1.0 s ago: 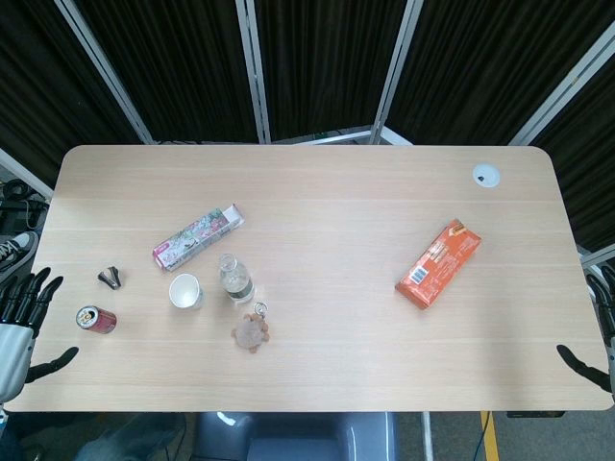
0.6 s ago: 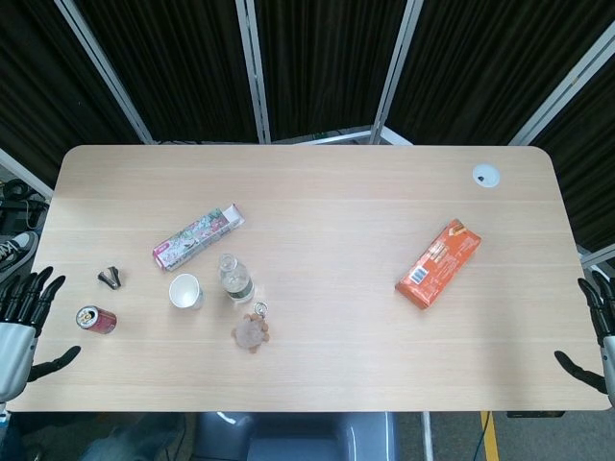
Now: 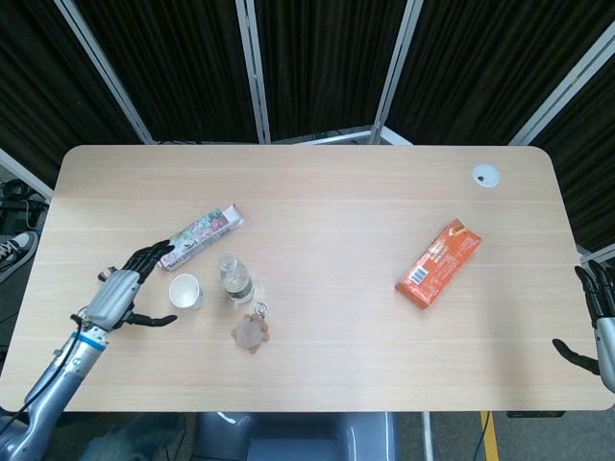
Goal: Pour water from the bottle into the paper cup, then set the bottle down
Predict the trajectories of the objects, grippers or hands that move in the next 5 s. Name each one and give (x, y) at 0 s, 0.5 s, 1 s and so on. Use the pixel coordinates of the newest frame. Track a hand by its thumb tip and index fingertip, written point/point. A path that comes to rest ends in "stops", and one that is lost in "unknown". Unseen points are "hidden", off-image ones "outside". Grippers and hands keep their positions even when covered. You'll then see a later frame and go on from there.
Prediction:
clear plastic water bottle: (235, 279) (235, 279) (235, 279) (237, 278) (235, 272) (213, 246) (160, 238) (135, 249) (144, 255) stops
left robot hand: (176, 317)/(173, 247) (216, 298)/(213, 231) (242, 300)/(244, 237) (252, 297)/(254, 244) (254, 283)/(256, 266) (234, 258)/(236, 243) (181, 250)/(181, 235) (151, 264)/(155, 241) (155, 275)/(166, 246) (153, 279)/(169, 249) (149, 279)/(167, 251)
right robot hand: (553, 341)/(577, 267) (565, 335)/(591, 263) (564, 333)/(590, 262) (567, 332)/(593, 260) (567, 333)/(593, 261) (566, 334)/(592, 262) (562, 336)/(588, 264) (560, 335)/(585, 263) (563, 334)/(589, 263) stops

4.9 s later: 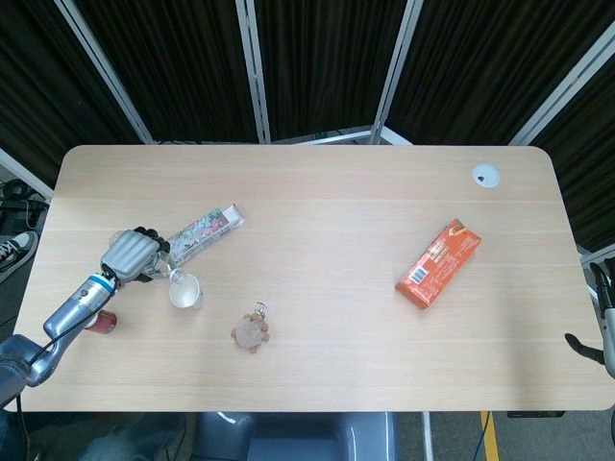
clear plastic water bottle: (144, 255) (136, 254) (134, 252) (133, 251) (132, 249) (134, 251) (164, 249) (225, 259) (252, 273) (258, 279) (254, 279)
left robot hand: (151, 279)/(168, 251) (142, 279)/(160, 251) (140, 277)/(159, 249) (139, 276)/(159, 248) (138, 275)/(158, 247) (142, 275)/(160, 245) (178, 265)/(183, 246) (243, 268)/(244, 255) (269, 279)/(271, 268) (275, 283)/(276, 273) (273, 294)/(275, 253)
right robot hand: (566, 335)/(591, 263) (566, 335)/(591, 263) (566, 335)/(591, 263) (566, 335)/(591, 263) (566, 335)/(591, 264) (566, 335)/(592, 264) (569, 335)/(596, 263) (574, 335)/(604, 265) stops

